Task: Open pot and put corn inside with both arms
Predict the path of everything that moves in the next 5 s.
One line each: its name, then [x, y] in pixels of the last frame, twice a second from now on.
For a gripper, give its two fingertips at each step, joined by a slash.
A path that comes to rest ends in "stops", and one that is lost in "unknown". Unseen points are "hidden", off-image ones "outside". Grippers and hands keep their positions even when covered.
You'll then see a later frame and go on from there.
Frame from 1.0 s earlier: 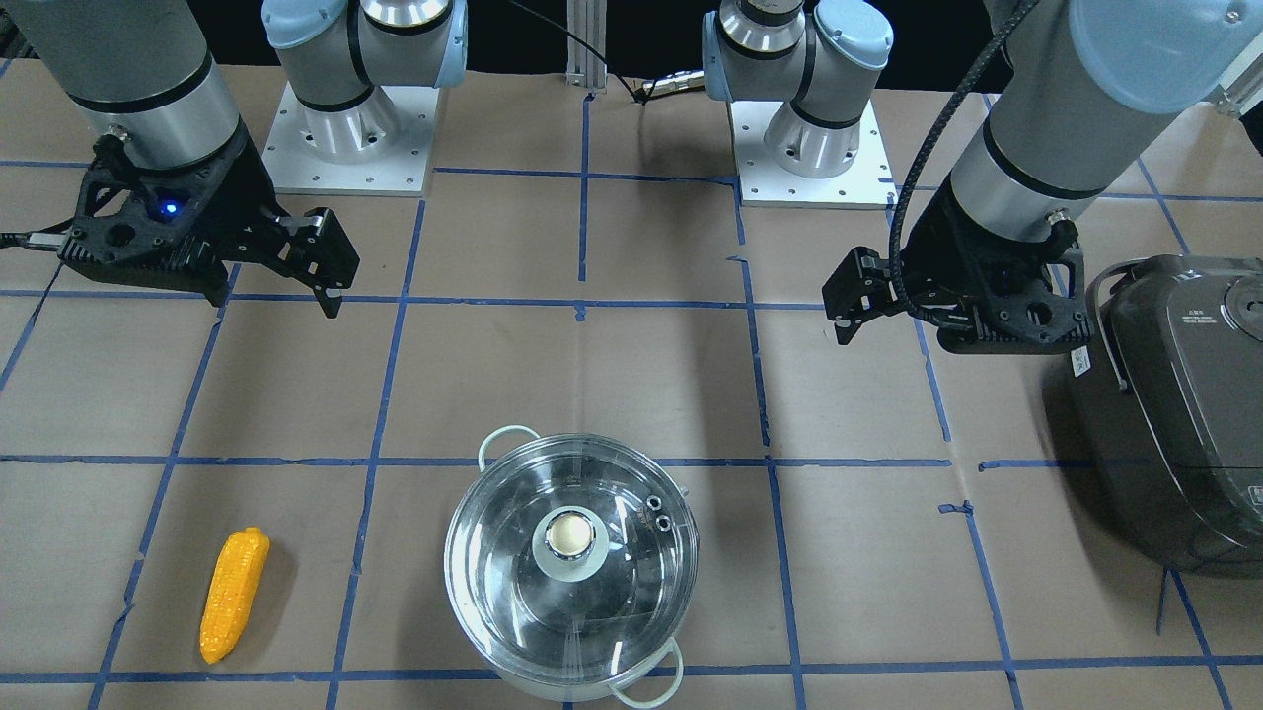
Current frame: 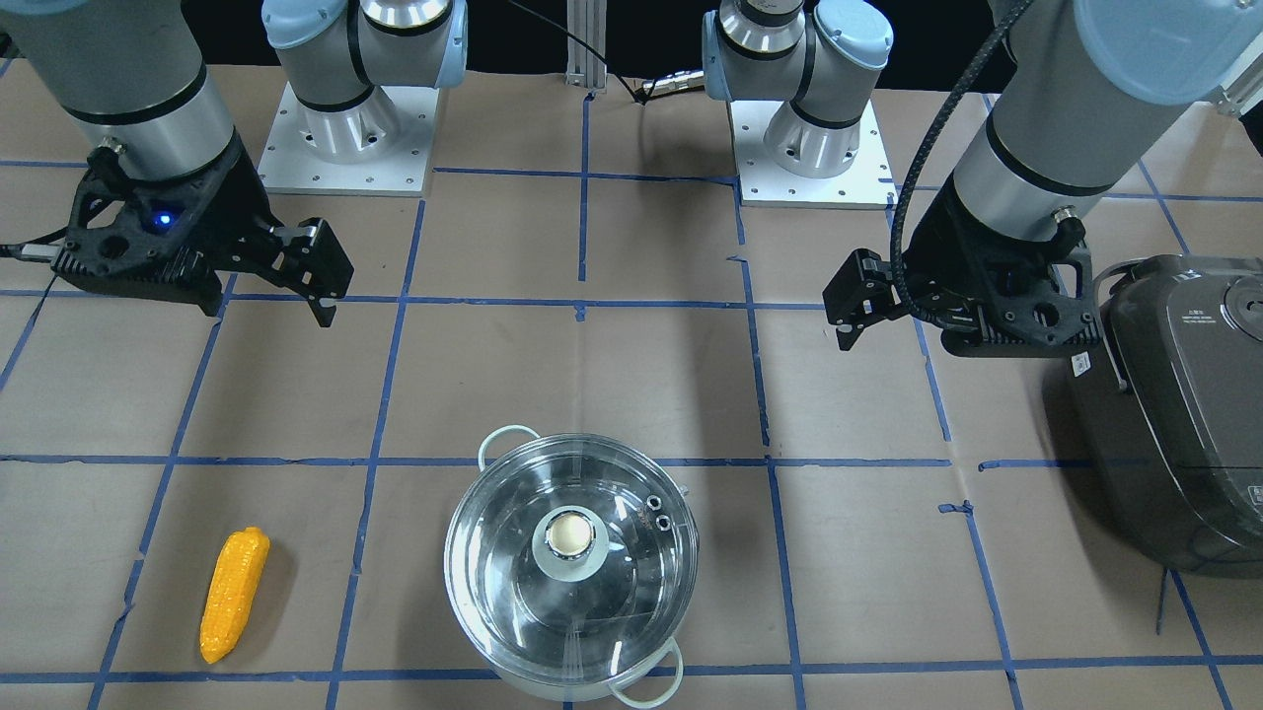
yellow corn cob: [235, 594] [235, 594] [235, 594] [235, 594] [229, 592] [245, 581] [296, 560] [352, 545] [444, 560] [535, 575] [572, 577]
glass pot lid: [570, 556] [570, 556] [570, 556] [570, 556] [570, 556] [592, 549] [643, 532] [698, 521] [774, 554] [851, 587] [884, 602]
robot's left gripper: [942, 345]/[842, 345] [822, 438]/[719, 435] [664, 495]/[564, 495] [626, 518]/[529, 521] [613, 530]/[521, 533] [592, 533]/[541, 535] [620, 490]/[564, 490] [855, 511]/[799, 514] [966, 576]/[919, 581] [920, 593]/[880, 597] [928, 582]/[875, 588]
robot's right gripper: [326, 324]/[223, 313] [258, 428]/[166, 414] [260, 576]/[182, 569] [276, 596]/[210, 592] [254, 597]/[219, 595] [224, 560]/[186, 558] [282, 529]/[239, 531] [483, 569]/[442, 573] [584, 573]/[547, 580] [597, 562]/[532, 577] [519, 468]/[421, 481]

